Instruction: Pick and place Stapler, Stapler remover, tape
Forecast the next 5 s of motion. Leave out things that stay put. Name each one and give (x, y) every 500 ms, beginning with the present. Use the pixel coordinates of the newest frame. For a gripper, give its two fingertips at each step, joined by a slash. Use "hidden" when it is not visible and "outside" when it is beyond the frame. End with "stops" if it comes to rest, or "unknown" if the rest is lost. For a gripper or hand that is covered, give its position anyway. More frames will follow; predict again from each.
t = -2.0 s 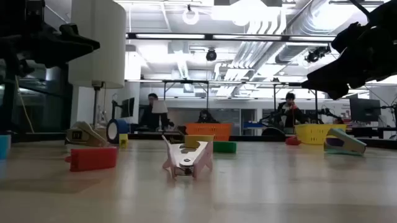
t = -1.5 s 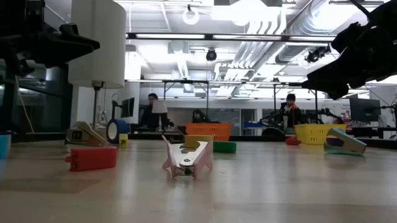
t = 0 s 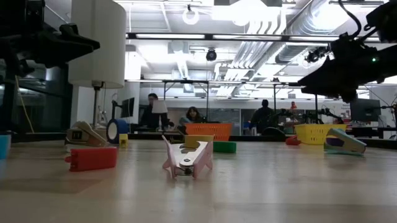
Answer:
robot's right gripper: (297, 87)/(301, 93) (295, 83)/(301, 88) (300, 115)/(309, 116) (297, 128)/(308, 133) (298, 137)/(310, 139) (301, 146)/(313, 146) (291, 142)/(306, 143) (288, 142)/(303, 143) (287, 141)/(302, 142) (289, 142)/(299, 143) (292, 143)/(296, 143)

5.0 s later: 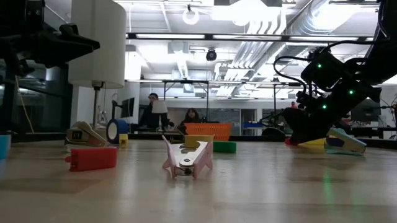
small red staple remover: (292, 141) (288, 138) (279, 123) (293, 104) (314, 110) hidden hidden hidden hidden hidden hidden
robot's right gripper: (292, 143)/(296, 143) (286, 139)/(289, 139) (277, 123)/(280, 124) (292, 103)/(296, 104) (315, 114)/(320, 115) (321, 118)/(327, 118) (317, 118)/(327, 119) (288, 101)/(295, 103) (284, 90)/(289, 92) (311, 90)/(314, 92) (335, 118)/(334, 119)

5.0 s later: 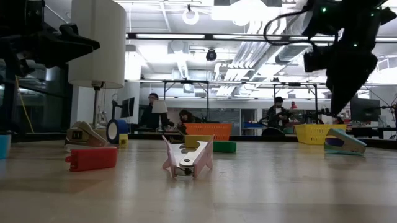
purple tape roll: (337, 142) (337, 142) (337, 142) (337, 142) (325, 138) (293, 120) (234, 86) (222, 98) (219, 111) stops
robot's right gripper: (335, 118)/(334, 119) (348, 137)/(347, 135) (336, 146)/(338, 144) (337, 152)/(343, 150) (336, 150)/(337, 149) (275, 116)/(276, 116) (223, 86)/(224, 86) (213, 97)/(214, 98) (211, 107)/(213, 108) (212, 109)/(215, 111) (210, 109)/(213, 111)

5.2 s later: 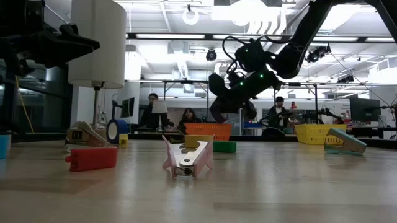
robot's right gripper: (210, 109)/(213, 111) (208, 108)/(215, 113) (207, 106)/(215, 111) (204, 101)/(212, 104) (212, 104)/(220, 106) (253, 101)/(259, 102) (286, 96)/(289, 96) (358, 85)/(353, 84) outside outside outside

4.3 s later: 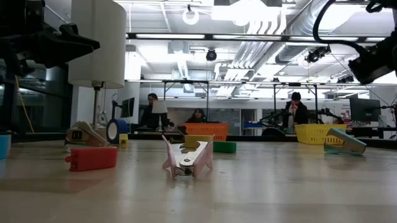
small red staple remover: hidden hidden hidden hidden hidden (362, 121) (321, 108) (317, 107) (318, 116) hidden hidden
robot's right gripper: outside outside outside outside outside (345, 123)/(348, 122) (316, 103)/(320, 102) (310, 107)/(314, 106) (315, 120)/(319, 120) (316, 126)/(322, 125) (312, 126)/(324, 126)

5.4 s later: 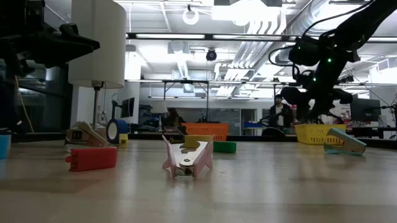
teal stapler: (344, 142) (344, 142) (344, 142) (344, 142) (344, 142) (344, 142) (343, 142) (342, 142) (328, 131) (297, 103) (274, 73)
robot's right gripper: (297, 120)/(308, 120) (291, 114)/(300, 113) (311, 121)/(318, 123) (332, 121)/(337, 123) (351, 124)/(354, 126) (355, 146)/(358, 148) (352, 149)/(353, 150) (354, 155)/(354, 155) (329, 142)/(329, 142) (296, 114)/(295, 115) (274, 83)/(274, 83)

